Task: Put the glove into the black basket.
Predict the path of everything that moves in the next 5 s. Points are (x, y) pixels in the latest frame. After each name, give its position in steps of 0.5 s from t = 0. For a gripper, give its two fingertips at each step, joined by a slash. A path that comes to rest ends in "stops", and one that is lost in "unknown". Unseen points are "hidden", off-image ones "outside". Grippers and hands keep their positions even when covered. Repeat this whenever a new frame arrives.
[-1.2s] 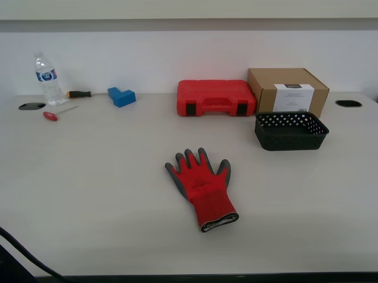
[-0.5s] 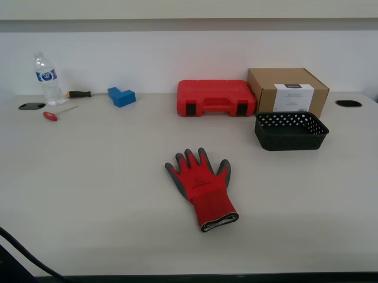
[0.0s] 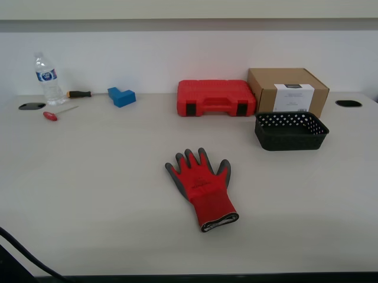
red and gray work glove: (203, 188) (203, 188) (203, 188) (203, 188) (203, 188) (205, 187) (199, 161) (228, 108) (279, 97) (285, 119) (286, 120)
robot's right gripper: outside (278, 55)/(278, 55) (209, 136)/(209, 136) (198, 175)/(198, 175) (206, 182)/(216, 179) (206, 195)/(221, 188) (206, 185)/(206, 185) (217, 94)/(217, 94) (303, 87)/(303, 87) (284, 117)/(285, 117) (284, 104)/(293, 106)

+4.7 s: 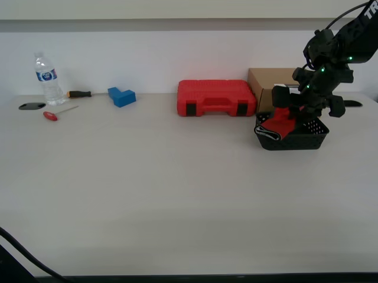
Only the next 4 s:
robot's right gripper: (287, 117)/(292, 118) (288, 87)/(297, 89) (290, 62)/(299, 64) stops

